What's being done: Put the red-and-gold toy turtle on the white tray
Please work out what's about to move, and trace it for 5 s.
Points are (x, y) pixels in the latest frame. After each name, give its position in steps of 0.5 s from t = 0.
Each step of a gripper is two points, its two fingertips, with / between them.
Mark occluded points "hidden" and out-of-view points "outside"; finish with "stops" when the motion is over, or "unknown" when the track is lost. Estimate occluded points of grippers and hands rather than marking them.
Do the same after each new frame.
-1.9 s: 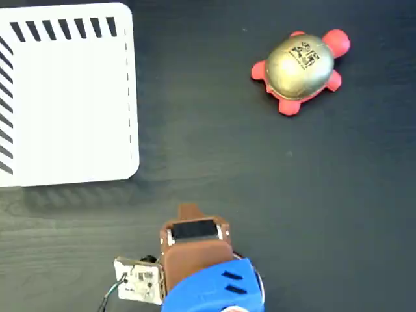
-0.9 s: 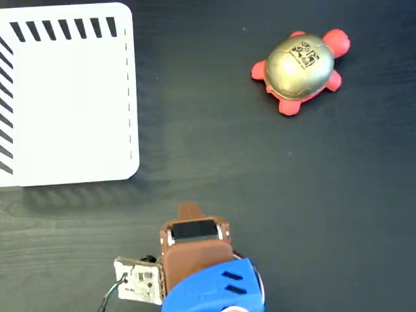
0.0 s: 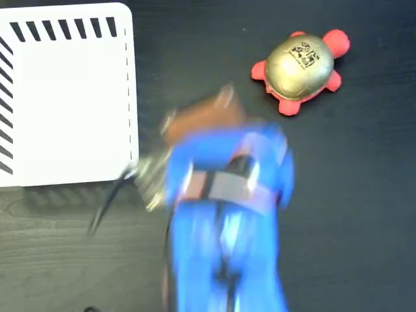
red-and-gold toy turtle: (301, 69) (301, 69) (301, 69) (301, 69) (301, 69) (301, 69) (301, 69) (303, 70) (307, 71) (313, 56) (297, 26)
robot gripper: (198, 118)/(203, 131) (246, 31)/(260, 55) (280, 25)/(306, 66) (278, 30)/(311, 82) (287, 35)/(325, 91) (291, 38)/(324, 93) (293, 41)/(324, 94) (295, 47)/(321, 93) (300, 53)/(320, 91) (307, 39)/(324, 77) (292, 9)/(304, 49)

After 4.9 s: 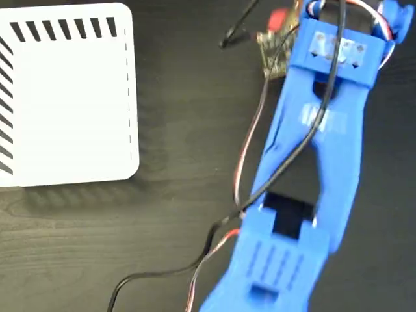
red-and-gold toy turtle: (320, 27) (233, 23) (150, 27) (94, 80) (73, 93) (63, 91) (60, 93) (63, 89) (66, 90) (68, 92) (70, 91)
robot gripper: (315, 10)/(328, 50) (229, 6)/(238, 46) (146, 9)/(153, 50) (85, 62)/(99, 103) (64, 75)/(81, 114) (54, 73)/(71, 111) (51, 75)/(69, 113) (53, 71)/(71, 110) (52, 62)/(74, 114) (54, 56)/(79, 120) (60, 45)/(85, 113)

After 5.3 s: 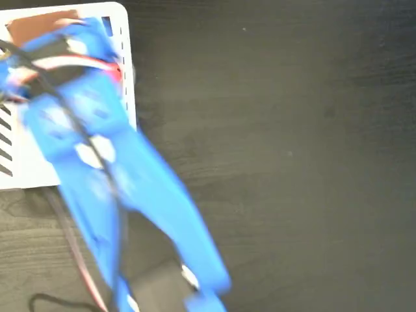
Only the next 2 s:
robot gripper: (64, 31)/(88, 104) (130, 42)/(140, 94) (190, 123)/(192, 136) (191, 183)/(193, 190) (194, 202)/(195, 209)

